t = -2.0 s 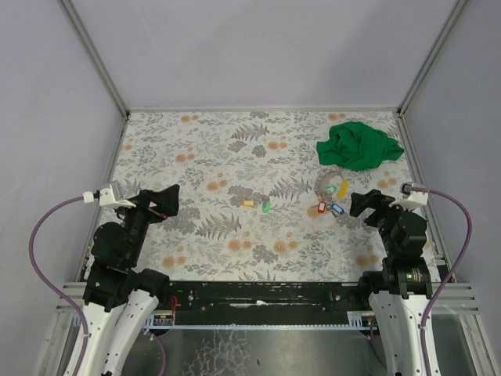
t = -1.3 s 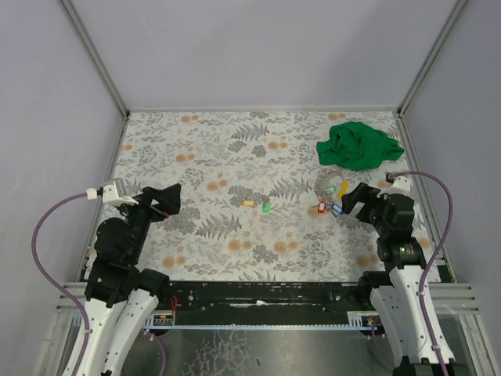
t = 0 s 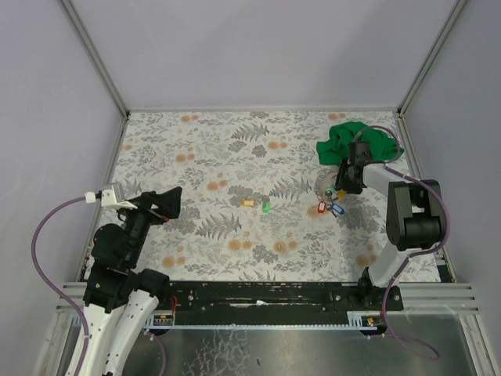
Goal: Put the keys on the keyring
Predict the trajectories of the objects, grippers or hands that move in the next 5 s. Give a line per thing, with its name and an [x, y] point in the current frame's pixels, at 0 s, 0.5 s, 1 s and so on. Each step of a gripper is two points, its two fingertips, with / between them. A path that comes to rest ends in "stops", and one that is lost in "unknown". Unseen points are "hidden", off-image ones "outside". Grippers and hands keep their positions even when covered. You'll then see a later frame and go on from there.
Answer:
metal keyring with yellow grip and tags: [331, 187] [324, 196] [311, 207] [290, 215] [270, 220] [261, 223] [260, 224] [259, 217] [259, 212] [261, 210] [263, 207]
robot's left gripper: [157, 191]/[182, 188] [159, 191]/[183, 188] [188, 196]/[208, 195] [211, 207]/[224, 205] [229, 212]/[238, 210] [244, 218]/[250, 215] [250, 218]/[251, 218] [250, 208]/[252, 208] [255, 203]/[257, 205] [255, 200]/[258, 202] [255, 199]/[257, 201]
robot's right gripper: [338, 190]/[347, 192] [341, 194]/[342, 194] [322, 207]/[323, 207] [298, 213]/[299, 213] [279, 217]/[279, 217] [270, 216]/[270, 216] [268, 218]/[268, 217] [270, 213]/[274, 207] [272, 217]/[277, 211] [268, 220]/[274, 215] [266, 218]/[270, 215]

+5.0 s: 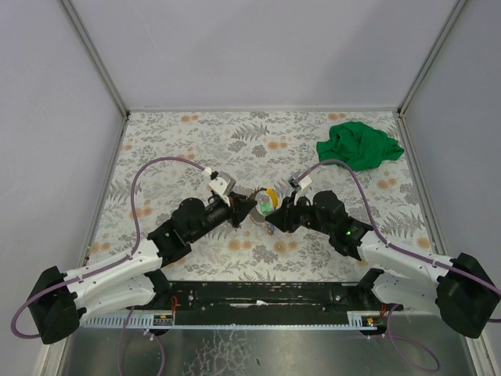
metal keyring with yellow grip and tags: [263, 207] [259, 204] [257, 197] stops
robot's left gripper: [255, 199]/[257, 201] [251, 198]/[253, 199] [246, 191]/[248, 192] [244, 189]/[247, 190] [243, 191]/[246, 192] stops
robot's right gripper: [266, 218]/[269, 215] [266, 218]/[266, 218] [270, 231]/[272, 227] [268, 222]/[272, 216] [260, 223]/[261, 220] [257, 219]/[258, 217] [255, 218]/[257, 215] [256, 217]/[256, 217] [260, 217]/[260, 217] [260, 218]/[260, 218] [259, 221]/[260, 219]

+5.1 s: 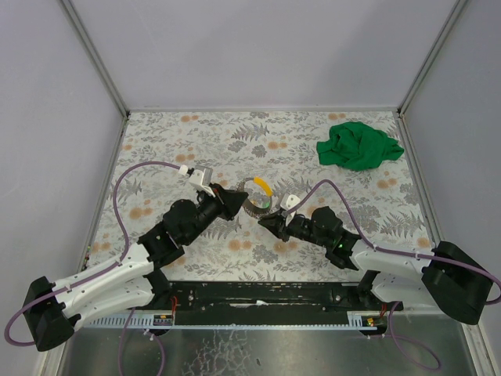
metal keyring with yellow grip and tags: [255, 197] [256, 197] [256, 197] [255, 208] [253, 226] [251, 241] [250, 242] [250, 242] [250, 243] [250, 246] [254, 249]
robot's left gripper: [246, 193]/[248, 194] [246, 192]/[248, 193] [246, 192]/[248, 193] [245, 198]/[247, 198] [238, 224]/[245, 225] [233, 224]/[244, 230] [250, 236]/[255, 242] [256, 239]/[259, 242] [259, 239]/[260, 241] stops
robot's right gripper: [258, 221]/[260, 219] [257, 220]/[258, 217] [258, 218]/[258, 218] [262, 224]/[262, 224] [267, 240]/[267, 240] [265, 239]/[265, 239] [264, 240]/[264, 240] [263, 239]/[263, 239] [263, 240]/[263, 240] [263, 240]/[263, 240] [272, 226]/[274, 223]

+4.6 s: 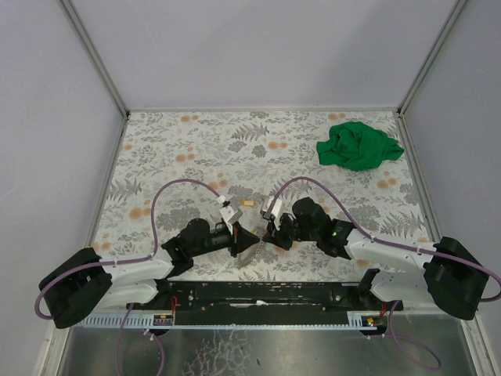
metal keyring with yellow grip and tags: [250, 247] [256, 250] [261, 246] [261, 245] [259, 239] [260, 242] [262, 245] [262, 247] [259, 249] [255, 247] [254, 244]
robot's left gripper: [260, 239]/[260, 239] [260, 237]/[260, 238] [261, 233]/[262, 233] [261, 232]/[261, 233] [256, 224]/[257, 224] [257, 229]/[258, 230] [259, 232]/[259, 233] [260, 233]/[260, 234] [251, 228]/[253, 233] stops
robot's right gripper: [263, 239]/[264, 238] [271, 228]/[274, 222] [267, 240]/[268, 229] [264, 240]/[265, 231] [268, 247]/[268, 239] [268, 238]/[268, 221] [262, 233]/[261, 224] [261, 234]/[260, 231] [259, 233]/[259, 233] [256, 231]/[256, 231] [255, 231]/[255, 231]

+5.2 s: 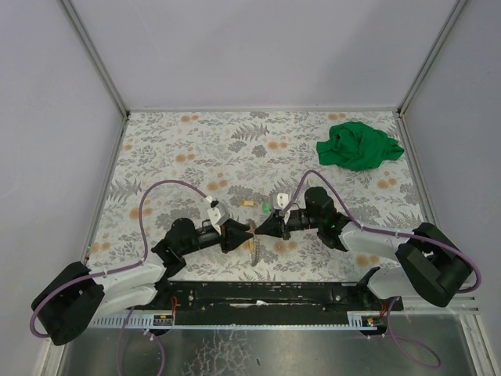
robot's left gripper: [251, 228]/[254, 233] [253, 231]/[255, 234] [253, 232]/[253, 232] [246, 225]/[246, 226] [248, 233]/[249, 234] [249, 235]/[249, 235] [249, 235]/[250, 235] [246, 226]/[251, 235] [242, 219]/[250, 230] [248, 233]/[251, 239] [251, 232]/[253, 236]
robot's right gripper: [255, 231]/[255, 231] [255, 235]/[255, 235] [257, 236]/[256, 231] [261, 221]/[265, 209] [255, 232]/[255, 223] [252, 234]/[251, 229] stops

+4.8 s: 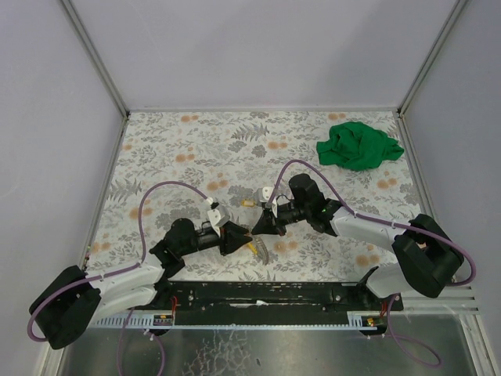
robot's left gripper: [250, 232]/[253, 237] [251, 231]/[253, 237] [249, 229]/[251, 234] [245, 220]/[249, 225] [237, 210]/[246, 218] [243, 220]/[249, 229] [249, 230]/[252, 238] [251, 232]/[253, 238] stops

